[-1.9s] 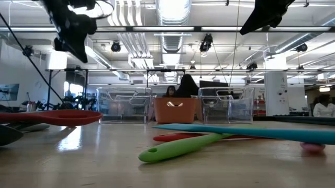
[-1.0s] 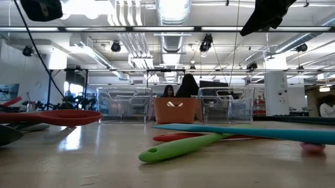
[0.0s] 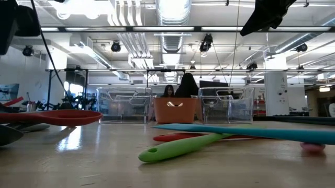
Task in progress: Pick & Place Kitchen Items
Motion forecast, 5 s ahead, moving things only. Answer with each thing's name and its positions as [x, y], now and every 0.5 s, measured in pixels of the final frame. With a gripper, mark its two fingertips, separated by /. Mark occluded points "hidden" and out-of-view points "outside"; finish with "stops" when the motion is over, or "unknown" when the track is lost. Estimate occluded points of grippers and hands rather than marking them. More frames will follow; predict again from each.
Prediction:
red silicone spoon: [52, 118] [52, 118] [52, 118] [52, 118] [54, 110] [56, 103] [61, 81] [75, 49] [101, 28] [136, 27] [150, 42]
robot's left gripper: outside outside outside outside outside outside outside [76, 48]/[75, 45] [127, 21]/[128, 19] [154, 23]/[155, 21] [156, 44]/[157, 43]

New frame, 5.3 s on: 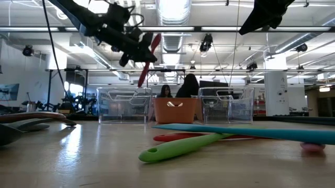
red silicone spoon: [150, 59] [143, 75] [136, 92] [133, 102] [133, 104] [134, 105] stops
robot's left gripper: [154, 61]/[155, 60] [148, 88]/[150, 87] [140, 97]/[142, 96] [136, 104]/[137, 103] [135, 104]/[138, 103] [138, 99]/[145, 95] [141, 96]/[150, 90] [139, 90]/[148, 85] [139, 70]/[147, 65] [140, 48]/[146, 39] [136, 26]/[134, 7]
robot's right gripper: [240, 33]/[240, 34] [240, 33]/[240, 34] [240, 33]/[240, 33] [240, 33]/[240, 33] [240, 33]/[240, 33] [240, 33]/[240, 33] [240, 33]/[241, 34] [241, 33]/[241, 34] [241, 34]/[241, 34] [242, 29]/[241, 29] outside

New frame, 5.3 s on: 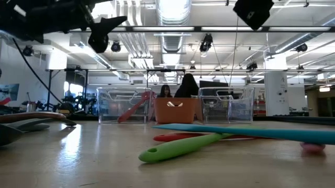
teal silicone spatula: [250, 133] [250, 133] [250, 133] [250, 133] [250, 133] [250, 132] [247, 130] [246, 129] [246, 74] [237, 44] [222, 54]
robot's left gripper: [125, 15]/outside [122, 6]/outside outside outside stops
robot's right gripper: [237, 7]/[236, 10] [236, 27]/[230, 44] [244, 47]/[231, 63] [237, 98]/[230, 104] [244, 125]/[241, 125] [236, 138]/[235, 138] [239, 144]/[239, 143] [239, 141]/[239, 141] [240, 77]/[239, 79] [227, 51]/[227, 52] [218, 60]/[218, 61]

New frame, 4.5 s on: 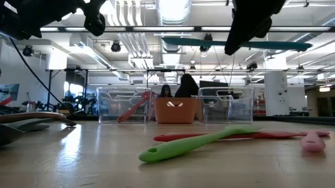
teal silicone spatula: [237, 44] [222, 54] [213, 46] [215, 63] [218, 80] [220, 96] [222, 109] [224, 118] stops
robot's left gripper: outside outside [122, 14]/outside [124, 37]/[128, 29] [121, 39]/[127, 33] [121, 41]/[126, 34] [120, 44]/[125, 38] stops
robot's right gripper: [227, 51]/[227, 52] [218, 60]/[218, 61] [206, 48]/[206, 49] [206, 44]/[206, 45] [204, 70]/[205, 71] [216, 97]/[217, 97] [215, 105]/[216, 105] [221, 119]/[222, 119] [215, 116]/[220, 116] [208, 88]/[212, 90] [211, 46]/[213, 49]

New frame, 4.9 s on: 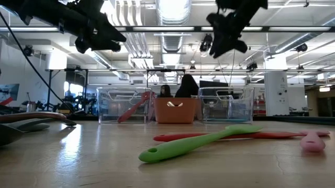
dark brown wooden spoon: [31, 116] [31, 116] [31, 116] [31, 116] [31, 116] [31, 116] [31, 116] [32, 116] [33, 113] [35, 109] [45, 86]
robot's left gripper: [120, 46]/[125, 38] [121, 40]/[124, 29] [115, 35]/[114, 19] [77, 55]/[81, 41] [22, 68]/[23, 57] outside outside outside outside outside [34, 93]/[34, 93]
robot's right gripper: [210, 55]/[213, 58] [214, 17]/[215, 22] [233, 31]/[233, 31] [250, 63]/[250, 63] [247, 61]/[247, 62] [244, 58]/[244, 59] [244, 58]/[244, 59] [243, 58]/[243, 58] stops

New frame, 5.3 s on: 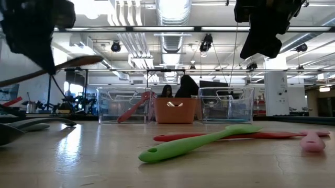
dark brown wooden spoon: [51, 69] [97, 48] [112, 61] [120, 82] [127, 103] [126, 108] [127, 109] [121, 119] stops
robot's left gripper: [55, 70]/[55, 69] [104, 40]/[105, 39] [127, 46]/[128, 45] [132, 74]/[133, 74] [129, 100]/[131, 99] [128, 106]/[130, 105] [129, 96]/[136, 92] [131, 63]/[136, 55] [121, 22]/[121, 8] [121, 26]/[120, 15] [124, 49]/[123, 40]
robot's right gripper: [242, 56]/[242, 57] [242, 57]/[242, 57] [241, 57]/[241, 57] [240, 57]/[240, 58] [240, 57]/[240, 58] [240, 57]/[240, 58] [240, 57]/[240, 58] [240, 57]/[240, 58] [240, 57]/[240, 58] [238, 28]/[238, 29] outside

